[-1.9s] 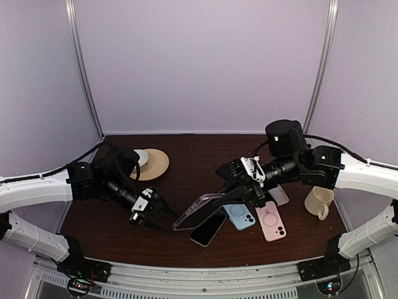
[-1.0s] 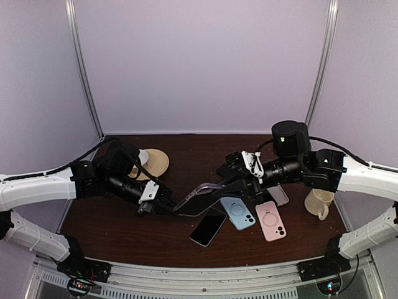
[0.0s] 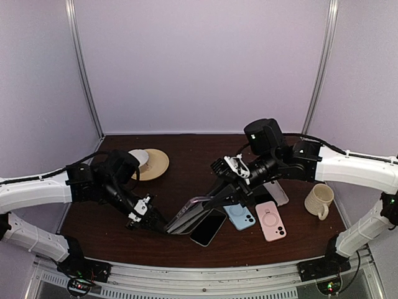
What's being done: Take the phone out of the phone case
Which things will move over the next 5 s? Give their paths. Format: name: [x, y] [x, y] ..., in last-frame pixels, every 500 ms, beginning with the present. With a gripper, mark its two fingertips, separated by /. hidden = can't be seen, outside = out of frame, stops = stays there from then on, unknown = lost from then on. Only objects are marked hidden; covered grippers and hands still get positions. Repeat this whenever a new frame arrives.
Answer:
purple phone: [190, 216] [186, 225] [191, 224] [192, 207] [190, 180] [187, 162] [184, 164] [182, 171] [179, 177] [179, 180] [187, 169]
clear phone case: [189, 215] [185, 224] [191, 223] [192, 206] [190, 178] [187, 160] [184, 162] [182, 169] [179, 175] [179, 178] [186, 167]
robot's left gripper: [171, 229]/[168, 234] [169, 237]/[165, 241] [170, 229]/[163, 239] [167, 209]/[160, 224] [169, 180]/[166, 200] [169, 168]/[168, 185] [167, 175]/[166, 184] [164, 184]/[163, 190] [160, 196]/[159, 201] [159, 194]/[154, 211] [162, 188]/[158, 207]
robot's right gripper: [203, 207]/[202, 205] [199, 213]/[198, 211] [200, 211]/[199, 209] [214, 206]/[213, 204] [212, 169]/[212, 167] [213, 153]/[213, 150] [209, 156]/[209, 154] [207, 163]/[207, 161] [201, 168]/[201, 166] [201, 170]/[200, 168] [206, 158]/[206, 156]

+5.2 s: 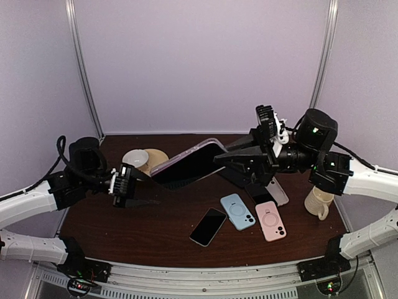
purple phone: [189, 165] [194, 163] [197, 164] [199, 166] [197, 170] [195, 175] [191, 177] [186, 175] [184, 184] [184, 196] [184, 214]
clear phone case: [188, 163] [194, 161] [197, 162] [198, 164] [196, 168] [194, 171] [190, 173] [185, 172] [185, 181] [186, 194] [185, 212]
robot's left gripper: [163, 184]/[160, 203] [163, 169]/[162, 188] [162, 164]/[162, 183] [164, 172]/[163, 189] [164, 173]/[163, 190] [165, 176]/[163, 194] [166, 178]/[164, 194] [165, 178]/[165, 186] [165, 176]/[165, 179] [167, 193]/[167, 196] [167, 215]/[167, 217]
robot's right gripper: [215, 156]/[214, 153] [219, 150]/[220, 148] [218, 160]/[219, 158] [218, 162]/[218, 160] [215, 166]/[215, 164] [213, 169]/[213, 166] [209, 172]/[209, 169] [202, 171]/[202, 169] [203, 186]/[202, 165] [216, 189]/[223, 160] [208, 181]/[224, 167]

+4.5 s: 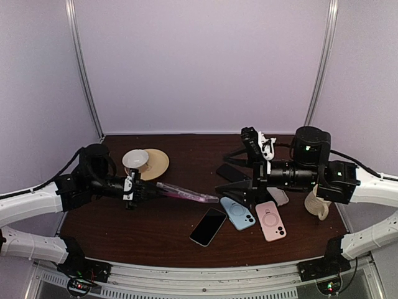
purple phone: [184, 195] [184, 212] [184, 230] [184, 234] [184, 237] [184, 236] [184, 235] [181, 227] [179, 222] [177, 219] [177, 219]
clear phone case: [187, 193] [185, 211] [184, 228] [184, 233] [183, 235] [191, 235] [202, 235] [209, 233] [209, 233] [209, 233] [206, 230]
robot's left gripper: [167, 192]/[167, 195] [167, 214]/[167, 216] [167, 219]/[166, 221] [167, 221]/[166, 223] [167, 222]/[166, 224] [167, 222]/[166, 224] [166, 221]/[165, 223] [165, 216]/[164, 217] [161, 208]/[160, 210] stops
robot's right gripper: [216, 189]/[222, 159] [211, 181]/[226, 166] [187, 211]/[205, 202] [171, 222]/[190, 213] [167, 228]/[186, 218] [167, 229]/[186, 218] [174, 228]/[192, 215] [188, 208]/[208, 197] [221, 232]/[236, 221] [221, 238]/[227, 233] [220, 230]/[220, 230]

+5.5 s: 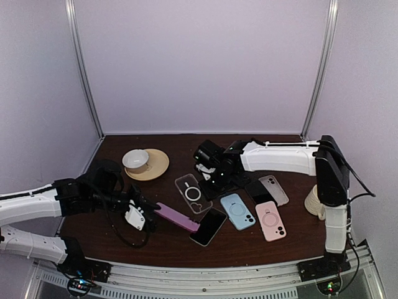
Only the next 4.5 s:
purple phone: [175, 217] [172, 204] [163, 199] [170, 206] [180, 211] [181, 215] stops
clear phone case: [193, 194] [196, 186] stops
robot's left gripper: [159, 208]/[158, 210] [153, 197]/[154, 200] [149, 207]/[151, 208] [159, 216]/[161, 216] [172, 217]/[173, 216] [159, 223]/[170, 219] [125, 180]/[149, 181] [92, 140]/[118, 149] [83, 147]/[108, 155] [86, 149]/[111, 156]
robot's right gripper: [209, 197]/[209, 197] [209, 187]/[209, 187] [210, 185]/[217, 183] [232, 169]/[240, 167] [249, 167]/[262, 165] [262, 164]/[286, 160] [280, 153]/[306, 148] [290, 148]/[316, 144] [311, 145]/[334, 148] [307, 144]/[330, 147]

